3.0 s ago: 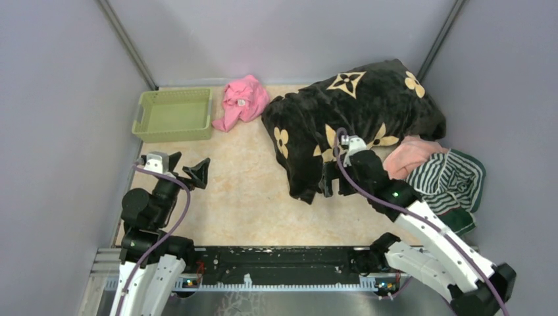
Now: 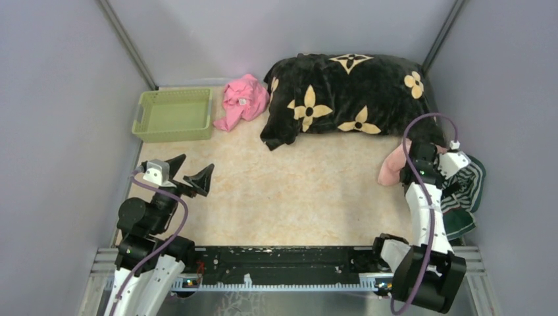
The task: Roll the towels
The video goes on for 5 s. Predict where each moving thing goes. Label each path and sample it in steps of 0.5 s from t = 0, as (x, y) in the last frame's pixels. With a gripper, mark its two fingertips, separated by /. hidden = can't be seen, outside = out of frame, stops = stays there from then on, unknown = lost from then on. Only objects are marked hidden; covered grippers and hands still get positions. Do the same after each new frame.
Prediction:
green and white striped towel: (448, 193) (447, 193) (413, 157) (353, 128) (318, 148) (284, 169) (282, 169) (282, 169) (285, 169) (289, 167) (293, 169)
robot's left gripper: (187, 155)/(212, 163) (191, 154)/(216, 162) (191, 154)/(216, 162) (191, 154)/(216, 162) (203, 155)/(226, 158) (235, 175)/(253, 176) (229, 184)/(249, 181) (227, 192)/(246, 188) (229, 197)/(248, 192) (224, 184)/(244, 179) (220, 167)/(241, 164)
robot's right gripper: (422, 174)/(440, 197) (426, 186)/(429, 190) (438, 143)/(439, 143) (337, 110)/(338, 110) (277, 137)/(303, 133) (326, 150)/(349, 151) (327, 159)/(341, 158) (326, 153)/(337, 153) (339, 151)/(340, 151) (345, 144)/(346, 144) (354, 136)/(355, 136)

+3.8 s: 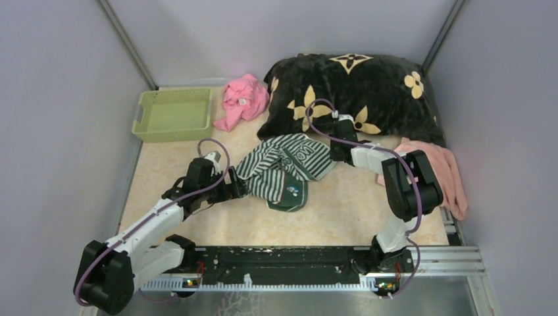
green and white striped towel: (283, 169) (288, 167) (292, 168) (294, 170) (294, 170) (279, 155) (269, 150) (285, 184) stops
robot's left gripper: (228, 195)/(247, 190) (229, 192)/(248, 187) (218, 162)/(239, 158) (223, 172)/(243, 170) (241, 185)/(245, 185) (210, 134)/(210, 134) (173, 125)/(173, 125) (228, 176)/(237, 179) (226, 180)/(239, 179) (222, 190)/(235, 185) (206, 174)/(217, 166)
robot's right gripper: (335, 155)/(336, 155) (342, 145)/(343, 145) (353, 136)/(354, 136) (355, 140)/(356, 140) (353, 143)/(354, 143) (364, 132)/(365, 132) (379, 121)/(380, 121) (373, 142)/(382, 144) (347, 153)/(364, 154) (331, 177)/(347, 178) (342, 160)/(358, 164)

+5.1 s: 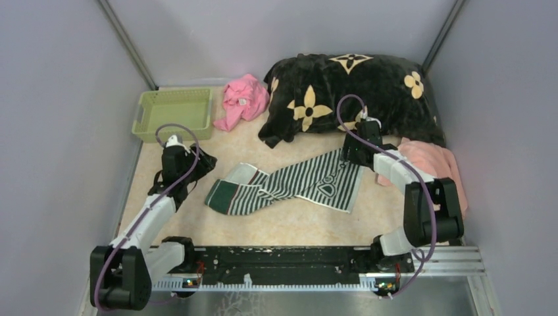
green and white striped towel: (291, 184) (291, 184) (291, 184) (291, 184) (291, 184) (292, 184) (293, 182) (295, 181) (295, 181) (282, 173) (278, 145)
robot's left gripper: (204, 166)/(215, 159) (214, 180)/(222, 176) (217, 179)/(227, 175) (217, 180)/(227, 176) (223, 181)/(225, 180) (227, 179)/(228, 179) (217, 173)/(217, 173) (212, 167)/(212, 167) (211, 167)/(211, 167) (196, 145)/(196, 145) (154, 80)/(154, 80)
robot's right gripper: (343, 157)/(359, 160) (337, 173)/(354, 175) (336, 174)/(353, 176) (335, 175)/(352, 177) (335, 174)/(352, 176) (336, 177)/(353, 179) (343, 190)/(358, 194) (343, 203)/(356, 206) (344, 206)/(352, 208) (358, 180)/(359, 181) (403, 116)/(404, 117)

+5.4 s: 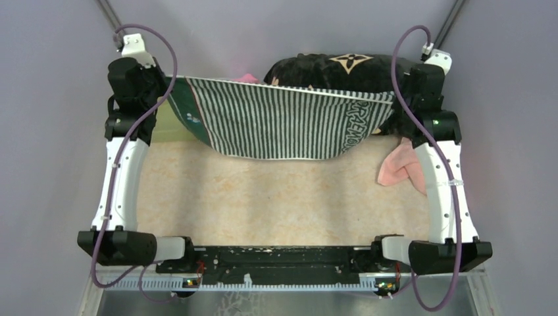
green and white striped towel: (276, 119) (279, 137) (280, 178) (280, 195) stops
robot's left gripper: (160, 73)/(160, 73) (162, 137)/(162, 137) (147, 181)/(157, 170) (180, 157)/(195, 150) (202, 164)/(215, 156) (193, 165)/(205, 156) (191, 164)/(203, 156) (190, 164)/(201, 155) (188, 163)/(201, 154) (181, 144)/(196, 140) (182, 148)/(196, 146)
robot's right gripper: (404, 98)/(405, 98) (388, 157)/(389, 158) (369, 193)/(378, 200) (360, 178)/(375, 187) (346, 188)/(361, 196) (352, 197)/(367, 205) (357, 202)/(361, 204) (375, 211)/(380, 216) (363, 190)/(383, 203) (353, 155)/(374, 158) (357, 145)/(368, 142)

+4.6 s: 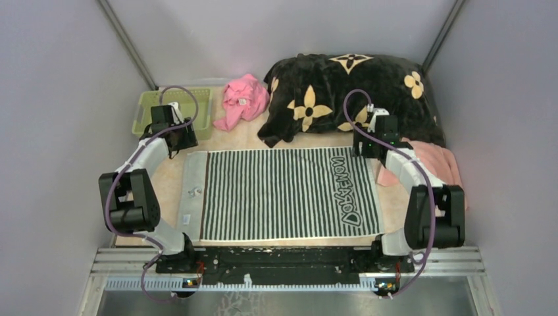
green and white striped towel: (279, 194) (279, 194) (279, 194) (279, 194) (279, 193) (281, 191) (283, 191) (284, 191) (284, 191) (287, 185) (285, 177)
robot's left gripper: (181, 145)/(196, 142) (182, 148)/(196, 146) (184, 149)/(198, 146) (186, 149)/(199, 146) (187, 149)/(199, 147) (187, 151)/(199, 148) (190, 152)/(199, 151) (191, 151)/(197, 150) (197, 151)/(197, 151) (195, 141)/(195, 141) (188, 126)/(188, 126)
robot's right gripper: (354, 151)/(373, 151) (358, 145)/(366, 142) (361, 145)/(368, 142) (361, 150)/(368, 147) (362, 148)/(369, 145) (366, 145)/(367, 144) (369, 145)/(370, 145) (370, 145)/(371, 145) (370, 145)/(371, 145) (373, 136)/(374, 135) (376, 127)/(377, 127)

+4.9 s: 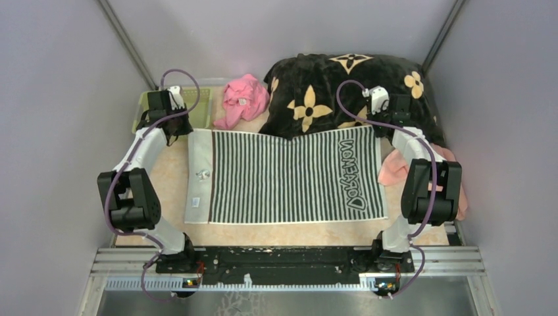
green and white striped towel: (286, 177) (282, 172) (282, 162) (282, 161) (282, 155) (282, 151) (282, 153) (282, 154) (282, 156) (282, 154) (282, 147)
robot's left gripper: (189, 128)/(189, 128) (181, 128)/(181, 128) (182, 118)/(182, 118) (183, 118)/(183, 118) (179, 107)/(179, 107) (181, 109)/(181, 109) (178, 120)/(178, 120) (180, 128)/(180, 128) (180, 129)/(180, 129) (182, 121)/(182, 121) (180, 108)/(180, 108)
robot's right gripper: (376, 128)/(377, 127) (377, 129)/(378, 128) (378, 120)/(380, 119) (379, 122)/(381, 122) (381, 114)/(383, 113) (380, 115)/(382, 114) (383, 125)/(384, 125) (385, 133)/(387, 133) (385, 133)/(386, 133) (383, 132)/(384, 132) (386, 116)/(388, 115)

